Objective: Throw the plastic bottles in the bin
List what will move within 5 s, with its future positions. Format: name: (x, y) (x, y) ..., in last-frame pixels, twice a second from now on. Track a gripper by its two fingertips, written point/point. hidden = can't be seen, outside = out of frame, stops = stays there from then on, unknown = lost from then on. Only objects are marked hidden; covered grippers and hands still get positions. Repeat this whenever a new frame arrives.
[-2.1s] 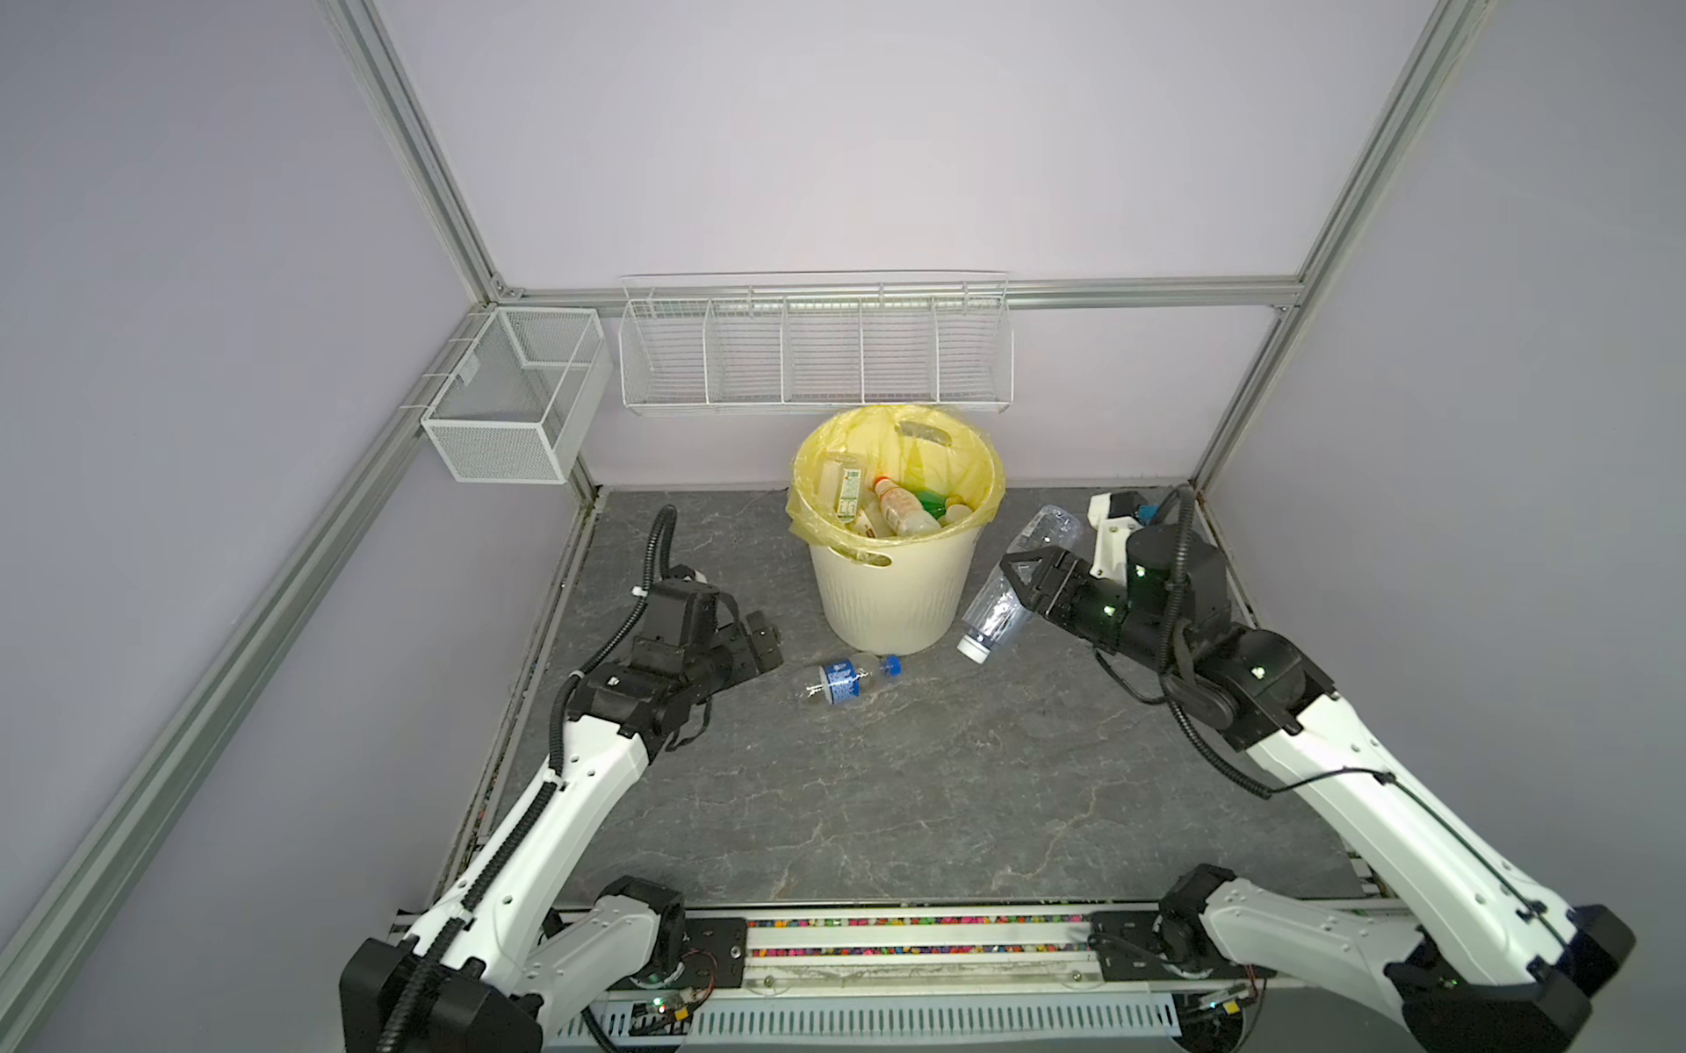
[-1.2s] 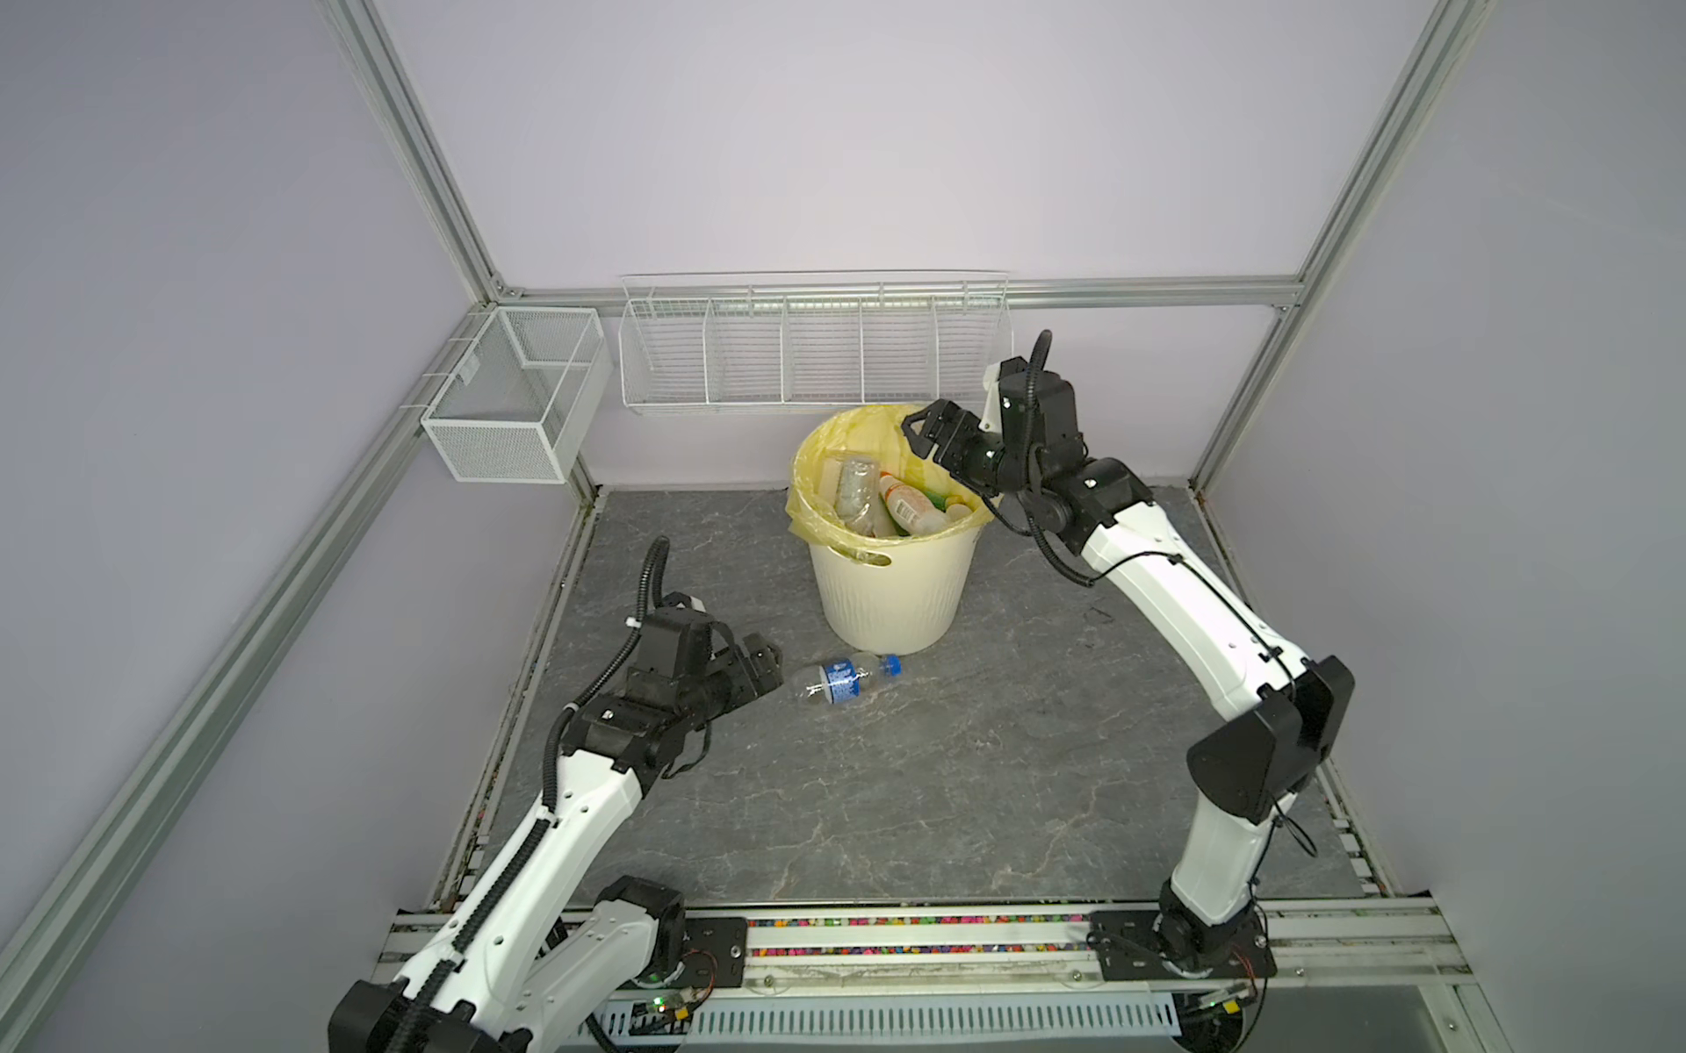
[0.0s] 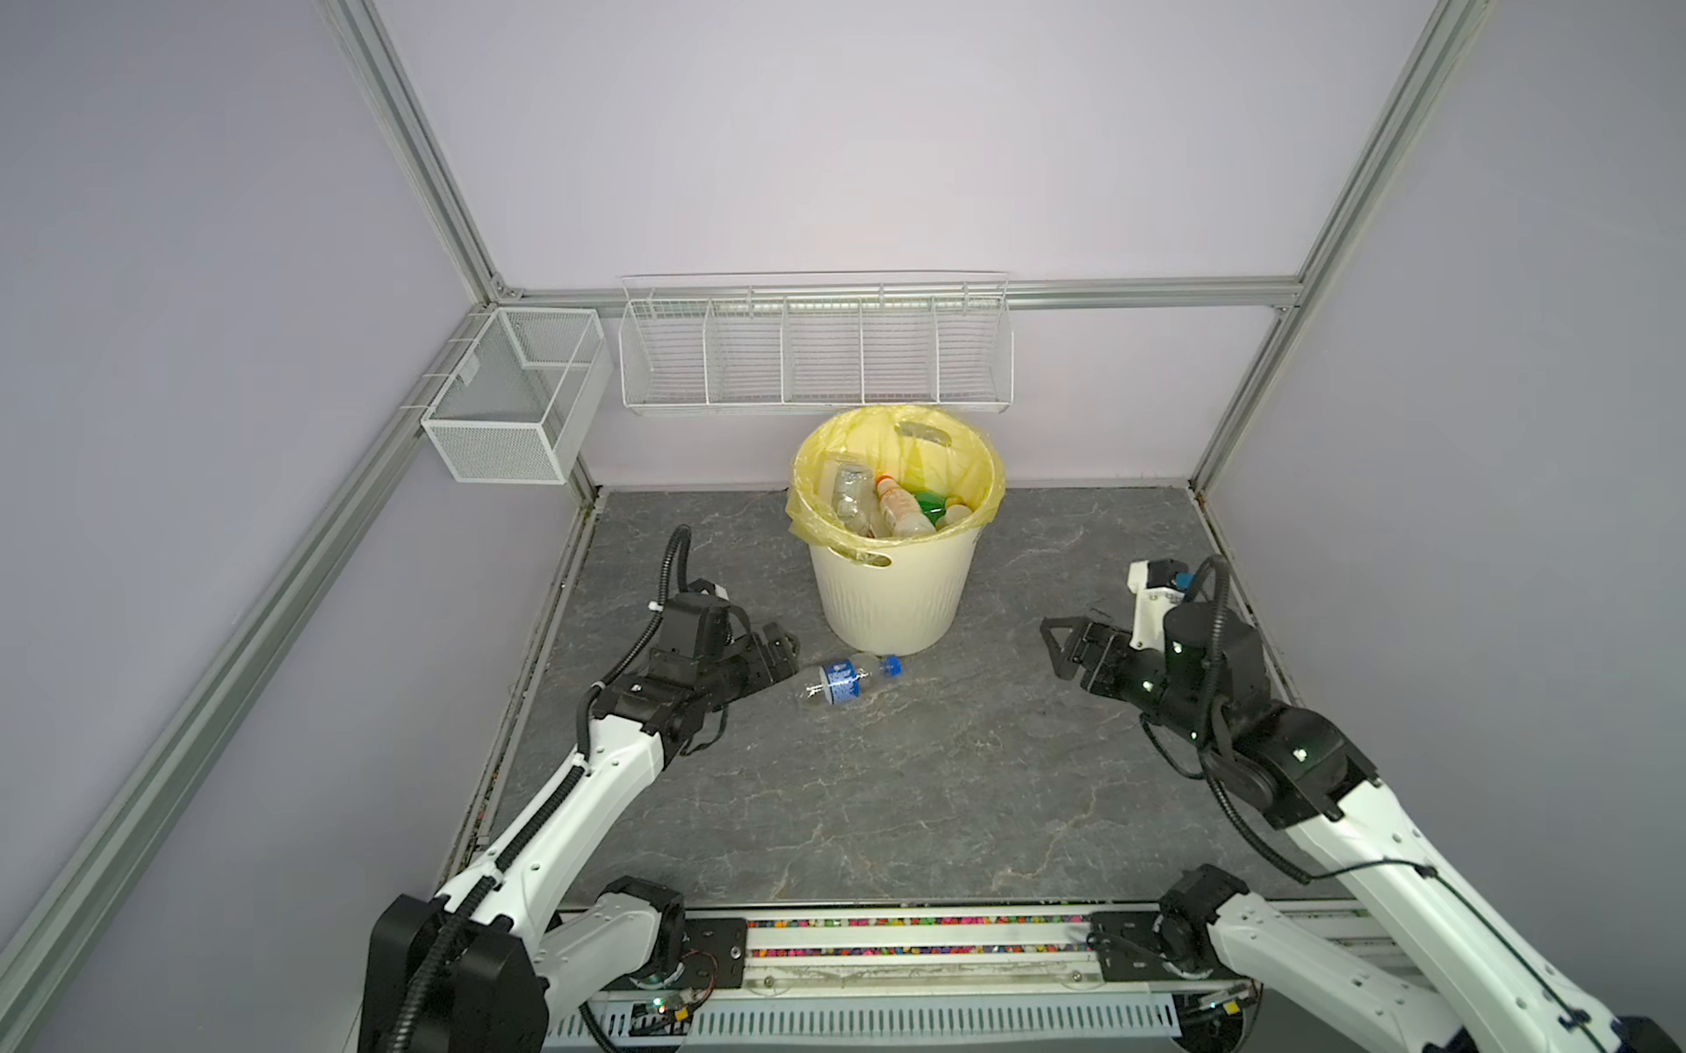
bottle with blue label and cap: (846, 679) (846, 679) (848, 680) (854, 683) (860, 685) (861, 687) (860, 689) (861, 683) (860, 665) (856, 641) (854, 627)
robot's left gripper: (738, 670)/(796, 643) (759, 665)/(817, 648) (781, 667)/(840, 660) (804, 668)/(861, 666) (816, 692)/(873, 695) (830, 708)/(887, 713) (827, 719)/(871, 719) (836, 719)/(872, 719) (840, 696)/(875, 696) (835, 676)/(870, 678) (832, 670)/(867, 671)
robot's right gripper: (1043, 624)/(1095, 638) (1054, 681)/(1106, 692) (1048, 702)/(1098, 713) (1052, 705)/(1102, 717) (1047, 712)/(1096, 725) (1046, 713)/(1094, 727) (1052, 711)/(1101, 727) (1055, 711)/(1104, 729) (1059, 716)/(1109, 736) stops

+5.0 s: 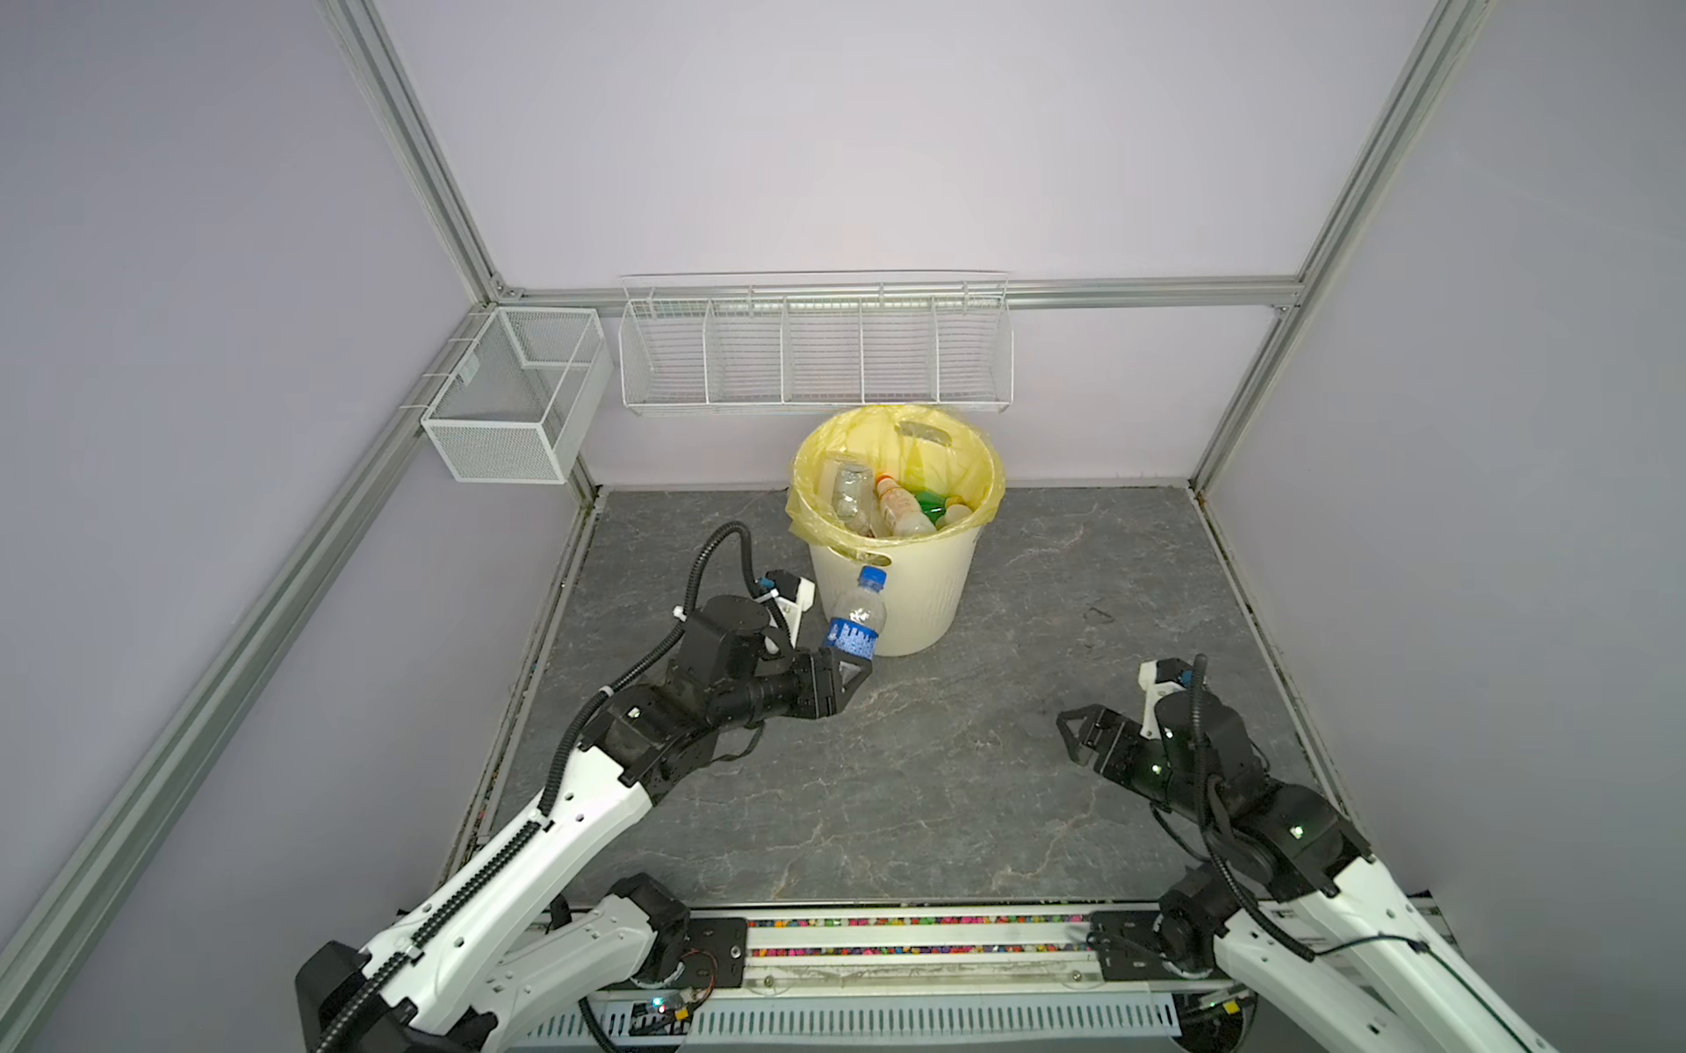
bottle with blue label and cap: (853, 627) (848, 598) (843, 569) (869, 521) (896, 473) (898, 460) stops
robot's left gripper: (832, 666)/(867, 667) (822, 631)/(859, 628) (827, 613)/(864, 605) (860, 562)/(898, 552) (878, 474)/(947, 454) (765, 484)/(838, 461) (715, 546)/(787, 526) (687, 594)/(759, 580) (629, 614)/(701, 600) (598, 646)/(664, 619) (607, 640)/(673, 615)
robot's right gripper: (1060, 718)/(1109, 742) (1061, 717)/(1110, 743) (1063, 719)/(1112, 746) (1063, 719)/(1112, 746) (1075, 723)/(1124, 750) (1079, 724)/(1130, 751) (1080, 719)/(1136, 743) (1064, 692)/(1129, 700) (1078, 660)/(1146, 664) (1123, 631)/(1193, 647) (1146, 638)/(1211, 659)

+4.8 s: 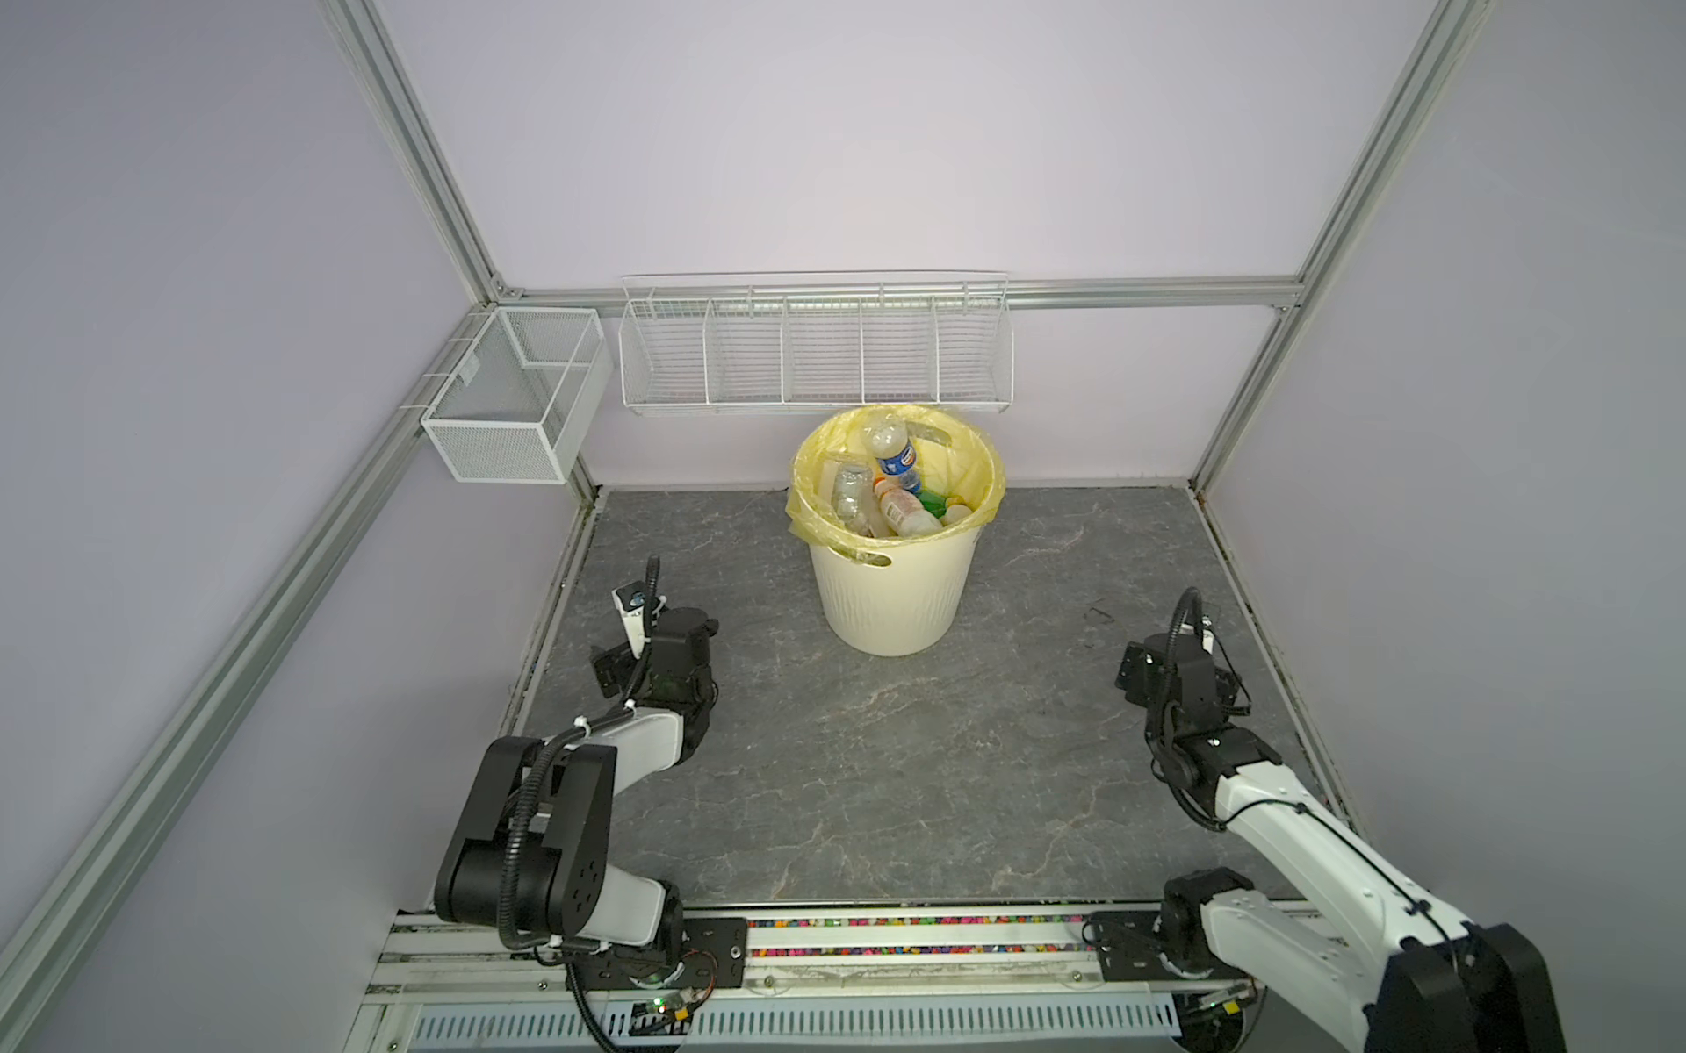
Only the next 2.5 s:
robot's right gripper: (1142, 647)/(1209, 668) (1143, 647)/(1207, 667) (1161, 626)/(1224, 651) (1126, 625)/(1187, 638) (1114, 623)/(1173, 630) (1112, 624)/(1172, 631)

